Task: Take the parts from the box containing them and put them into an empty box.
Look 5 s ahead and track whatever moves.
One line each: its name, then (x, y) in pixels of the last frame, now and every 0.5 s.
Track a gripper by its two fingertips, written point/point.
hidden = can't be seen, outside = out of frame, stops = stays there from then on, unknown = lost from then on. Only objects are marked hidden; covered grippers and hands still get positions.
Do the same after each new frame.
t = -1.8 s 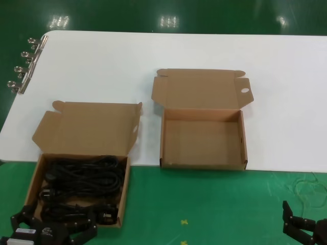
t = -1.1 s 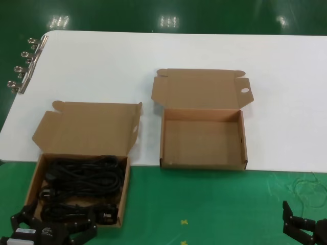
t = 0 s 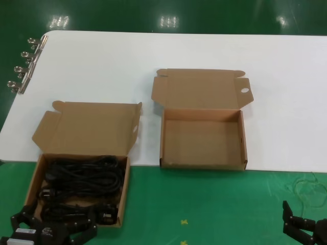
robot's left gripper: (40, 202)/(94, 207) (40, 202)/(94, 207) (40, 202)/(94, 207) (43, 192)/(96, 205) (63, 163)/(94, 203) (81, 152)/(87, 201) (86, 163)/(76, 213) (80, 159)/(72, 206) (78, 164)/(73, 199) (80, 174)/(78, 194) (82, 176)/(81, 184)
robot's right gripper: (284, 214)/outside (284, 214)/outside (285, 212)/outside (289, 209)/outside (299, 205)/(316, 204) (303, 204)/(310, 203) stops

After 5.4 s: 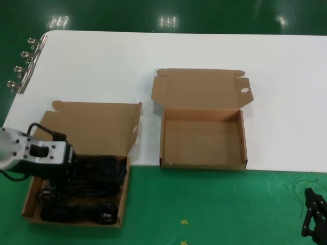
bundled black power cord: (87, 169) (123, 143) (190, 130) (211, 118) (212, 124) (209, 134) (206, 144) stops
robot's left gripper: (83, 167)/(82, 174) (119, 142)/(118, 150) (185, 128)/(185, 135) (208, 114)/(207, 121) (206, 115)/(205, 124) (218, 109)/(216, 130) (232, 120)/(236, 156) (225, 131)/(247, 175) (189, 144)/(226, 179) (132, 165)/(177, 186) (60, 194)/(112, 202)
robot's right gripper: (305, 203)/(308, 203) (301, 204)/(312, 203) (294, 206)/(322, 205) (287, 211)/outside (284, 214)/outside stops

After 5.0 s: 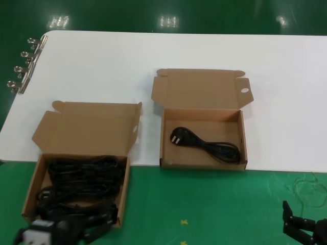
robot's left gripper: (60, 194)/(112, 202) (48, 199)/(101, 205) (43, 200)/(97, 206) (38, 202)/(93, 207) (33, 204)/(89, 208) (28, 206)/(85, 210) stops

